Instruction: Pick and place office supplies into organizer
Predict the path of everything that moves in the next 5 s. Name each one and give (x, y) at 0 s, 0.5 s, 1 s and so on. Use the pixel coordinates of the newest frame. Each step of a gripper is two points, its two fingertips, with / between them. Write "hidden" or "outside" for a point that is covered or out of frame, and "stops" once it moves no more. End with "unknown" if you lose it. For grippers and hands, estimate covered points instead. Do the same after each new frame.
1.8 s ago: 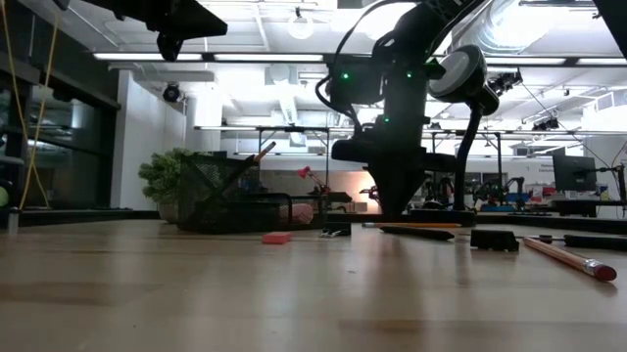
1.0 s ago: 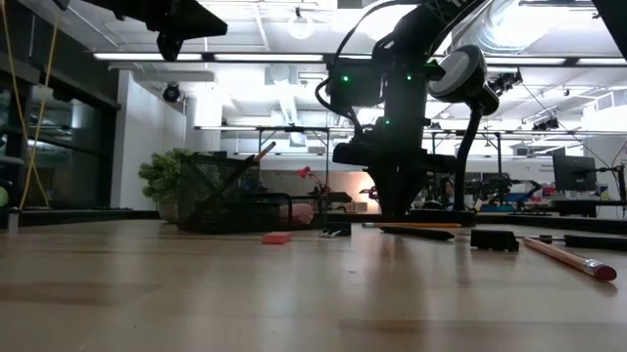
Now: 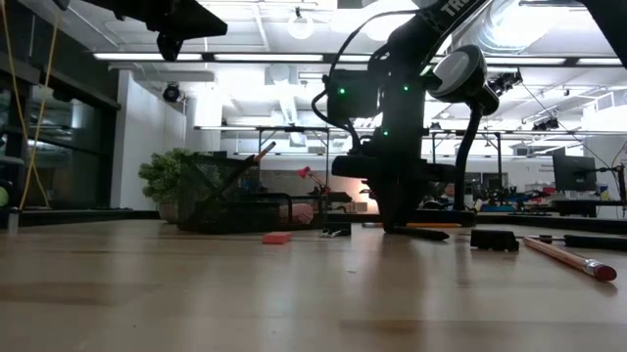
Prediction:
black pen: (416, 233) (425, 233) (409, 218) (376, 194) (324, 157) (271, 121) (234, 109) (230, 125) (225, 156) (226, 169) (226, 181)
robot's left gripper: (226, 30)/(226, 29) (226, 33)/(226, 32) (226, 33)/(226, 32) (224, 30)/(224, 29) (203, 20)/(202, 18) (193, 18)/(193, 16) (192, 21)/(192, 20) (191, 24)/(190, 23) (191, 25)/(190, 23) (191, 26)/(191, 24) (194, 32)/(194, 30)
robot's right gripper: (390, 237)/(399, 236) (393, 238)/(395, 237) (388, 230)/(391, 230) (345, 184)/(348, 185) (278, 76)/(279, 77) (261, 72)/(263, 74) (226, 78)/(228, 79) (222, 93)/(224, 94) (221, 102)/(226, 106) (223, 76)/(229, 82) (282, 61)/(285, 67)

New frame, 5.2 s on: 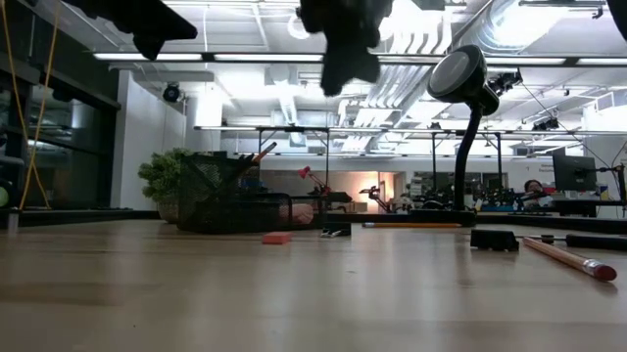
robot's left gripper: (196, 35)/(196, 34) (202, 49)/(202, 47) (198, 41)/(197, 40) (186, 25)/(185, 23) (179, 31)/(178, 30) stops
robot's right gripper: (321, 87)/(324, 93) (365, 181)/(372, 184) (280, 133)/(290, 141) (278, 147)/(287, 155) (336, 183)/(337, 183) (331, 213)/(339, 213) (337, 213)/(351, 211) (338, 227)/(352, 226) (334, 227)/(347, 226) (335, 227)/(348, 226) (341, 226)/(354, 225)

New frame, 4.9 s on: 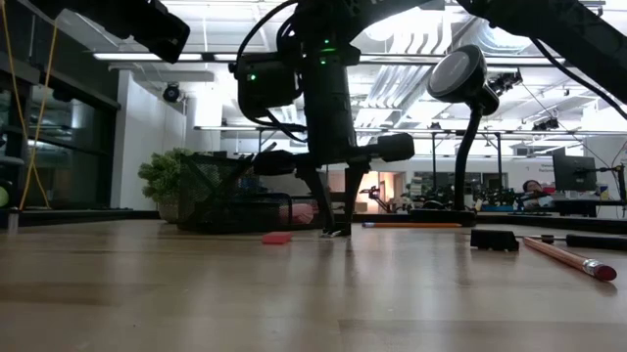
black binder clip with silver handles: (336, 230) (336, 230) (332, 226) (323, 217) (314, 208) (285, 189) (260, 175) (258, 177) (257, 176) (255, 189) (252, 207)
robot's right gripper: (337, 226)/(351, 225) (338, 226)/(351, 225) (335, 239)/(349, 238) (339, 238)/(341, 238) (325, 225)/(325, 225) (280, 170)/(280, 170) (261, 178)/(261, 178) (254, 176)/(254, 176) (255, 176)/(255, 176) (250, 174)/(260, 178) (296, 149)/(309, 150)

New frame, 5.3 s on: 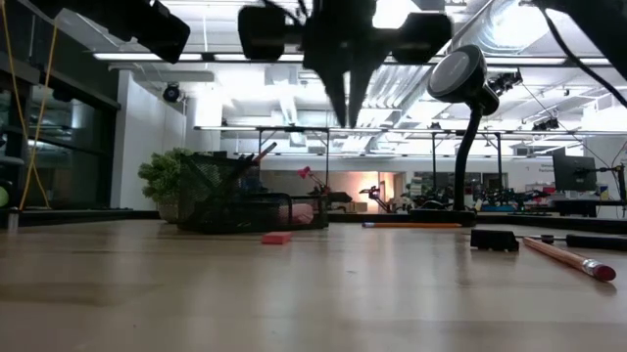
robot's left gripper: (184, 36)/(183, 35) (179, 31)/(178, 30) (181, 30)/(179, 29) (188, 34)/(186, 33) (189, 36)/(188, 35) (220, 40)/(219, 39) (254, 63)/(254, 61) (259, 58)/(259, 57) stops
robot's right gripper: (352, 128)/(358, 128) (581, 114)/(582, 114) outside (511, 185)/(511, 185) (486, 204)/(486, 204) (515, 172)/(515, 172) (483, 166)/(483, 166) (451, 159)/(451, 159) (454, 161)/(454, 161) (497, 210)/(476, 209) (495, 236)/(473, 235)

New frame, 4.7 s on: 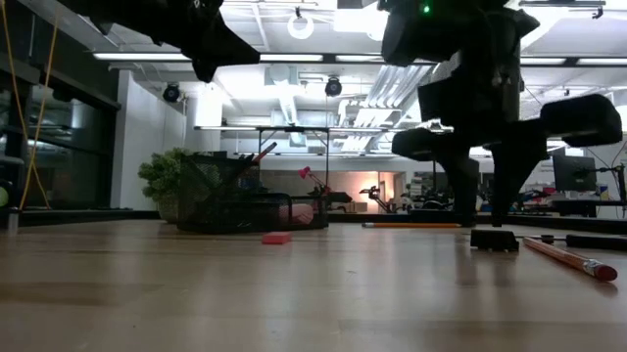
black binder clip: (494, 241) (497, 241) (489, 240) (389, 183) (271, 149) (247, 159) (235, 175) (243, 190) (245, 208) stops
robot's left gripper: (259, 59)/(259, 58) (259, 59)/(259, 58) (259, 59)/(259, 58) (259, 60)/(259, 59) (258, 48)/(257, 47) (250, 28)/(250, 27) (250, 28)/(250, 27) (250, 28)/(250, 27) (250, 29)/(250, 27) (251, 27)/(250, 26) (244, 30)/(243, 29)
robot's right gripper: (493, 227)/(469, 226) (505, 245)/(484, 243) (492, 247)/(490, 247) (397, 195)/(397, 195) (284, 156)/(284, 156) (244, 167)/(244, 167) (242, 176)/(242, 176) (251, 191)/(251, 191) (252, 194)/(251, 191) (252, 167)/(251, 165) (334, 168)/(335, 168)

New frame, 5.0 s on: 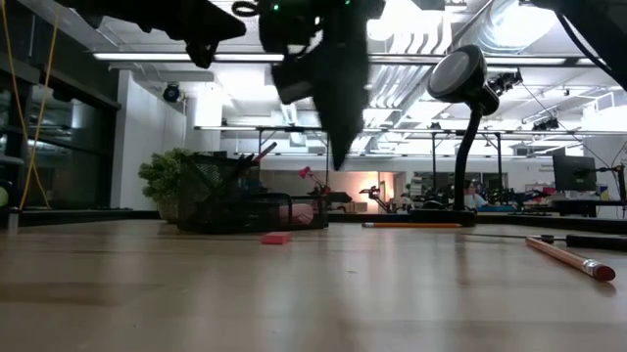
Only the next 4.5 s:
orange pencil with red eraser: (570, 258) (570, 258) (570, 258) (570, 258) (570, 258) (570, 258) (570, 258) (570, 258) (556, 258) (552, 258)
robot's left gripper: (244, 30)/(243, 29) (212, 66)/(212, 65) (206, 82)/(207, 81) (237, 138)/(238, 136) (249, 149)/(250, 148) (289, 133)/(291, 132) (303, 154)/(305, 153) (269, 189)/(272, 188) (278, 215)/(286, 214) (263, 217)/(307, 211)
robot's right gripper: (334, 168)/(335, 168) (360, 132)/(360, 132) (444, 123)/(444, 123) (443, 80)/(442, 80) (485, 121)/(485, 121) (467, 140)/(466, 140) (459, 135)/(459, 135) (454, 125)/(454, 125) stops

